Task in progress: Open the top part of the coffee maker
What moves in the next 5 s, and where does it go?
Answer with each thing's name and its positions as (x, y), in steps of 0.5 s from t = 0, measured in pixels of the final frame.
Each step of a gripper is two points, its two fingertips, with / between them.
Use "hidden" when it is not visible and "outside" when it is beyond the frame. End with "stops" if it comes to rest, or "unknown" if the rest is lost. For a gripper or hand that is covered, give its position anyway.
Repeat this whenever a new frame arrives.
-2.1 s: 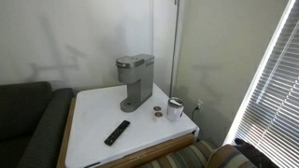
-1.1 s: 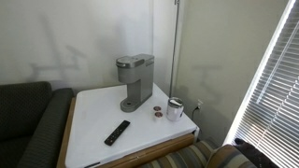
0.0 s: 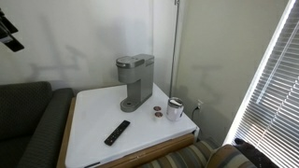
gripper: (21, 47)/(15, 31) (39, 69)/(41, 52) (42, 66)/(44, 48) (56, 77)/(63, 57) (63, 73)/(68, 53) (91, 79)/(94, 61) (105, 73)/(107, 59) (109, 66)/(110, 61) (105, 60)/(105, 59) (107, 55)/(107, 55) (105, 54)/(105, 54)

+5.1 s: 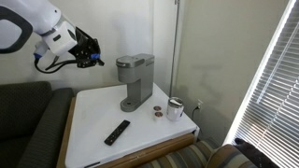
gripper: (102, 64)/(102, 64) (102, 81)/(102, 81) (106, 80)/(106, 80) (111, 75)/(111, 75) (114, 67)/(115, 67) (118, 60)/(118, 60) (122, 63)/(122, 63) (117, 67)/(117, 67) (110, 73)/(110, 73) (114, 71)/(114, 71) (116, 67)/(116, 67)

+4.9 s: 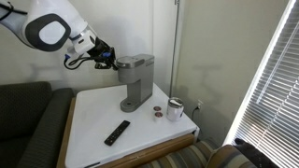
gray coffee maker lid with handle: (130, 61) (131, 61) (131, 59) (131, 57) (131, 56) (132, 54) (132, 53) (133, 51) stops
gripper: (116, 68)/(116, 68) (117, 65)/(117, 65) (118, 58)/(118, 58) (118, 54)/(118, 54) (120, 50)/(120, 49) (121, 46)/(121, 45) (123, 41)/(123, 41) (126, 39)/(126, 39) (128, 38)/(129, 37) (129, 37)/(129, 37) (126, 34)/(126, 33)

